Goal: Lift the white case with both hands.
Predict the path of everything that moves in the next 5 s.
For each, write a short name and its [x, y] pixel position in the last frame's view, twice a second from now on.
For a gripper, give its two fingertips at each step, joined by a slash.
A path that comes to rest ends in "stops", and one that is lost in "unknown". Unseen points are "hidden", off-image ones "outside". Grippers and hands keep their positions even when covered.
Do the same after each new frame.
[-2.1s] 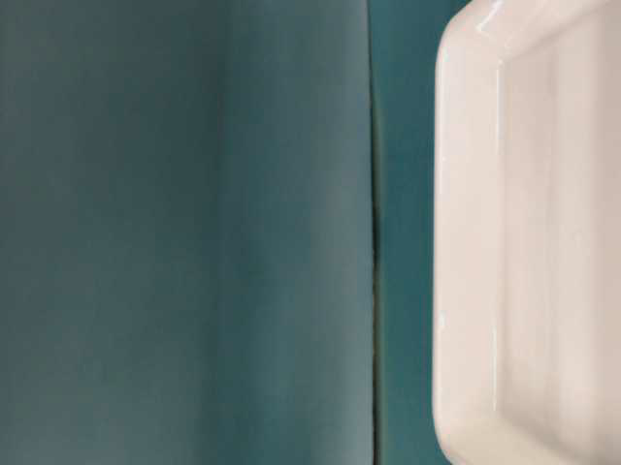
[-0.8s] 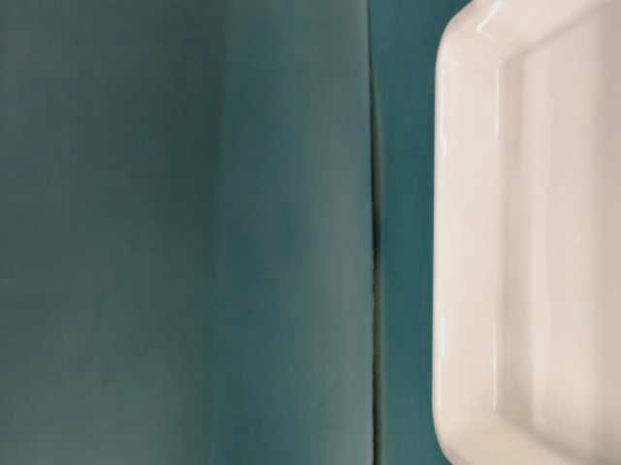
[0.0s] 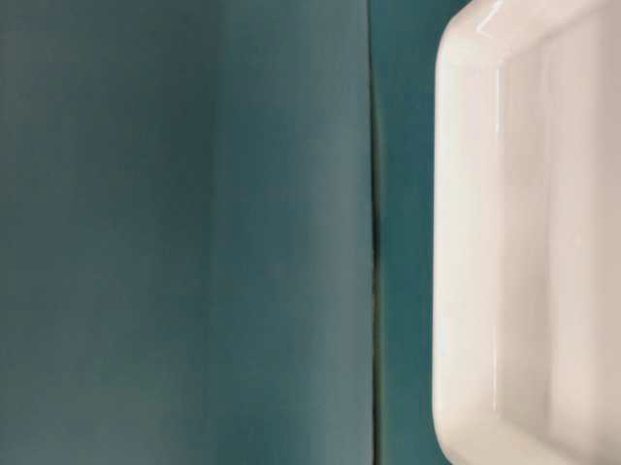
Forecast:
white plastic case: [551, 237] [551, 237] [551, 237] [551, 237] [551, 237] [555, 242] [543, 240] [475, 233] [356, 221] [248, 211] [129, 208]
right gripper: outside outside outside outside [484, 17]/[495, 10] [521, 5]/[519, 8] [522, 2]/[521, 4] outside outside outside outside

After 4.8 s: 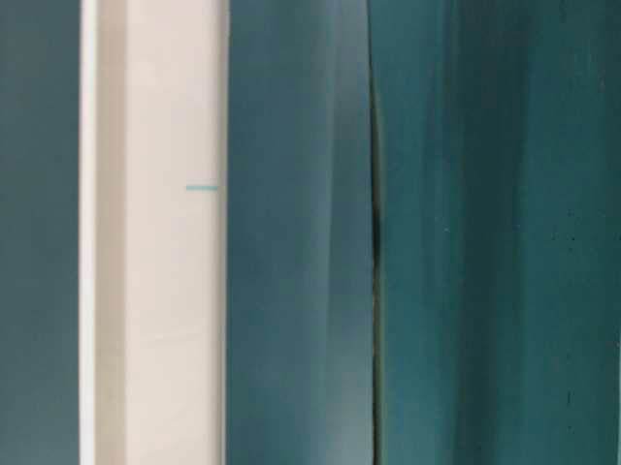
white plastic case: [152, 208] [87, 206] [40, 201] [12, 175] [1, 87] hidden [12, 201] [192, 215] [353, 223] [433, 228] [474, 230]

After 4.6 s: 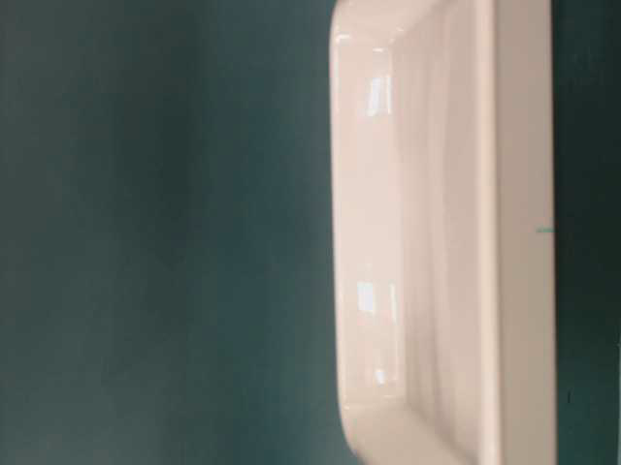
white plastic case: [446, 229] [482, 231] [518, 233] [548, 234] [545, 233] [532, 229] [545, 235] stops
left gripper: outside outside outside [317, 463]/[321, 463] [345, 463]/[347, 463] [499, 460]/[490, 463] outside outside outside outside outside

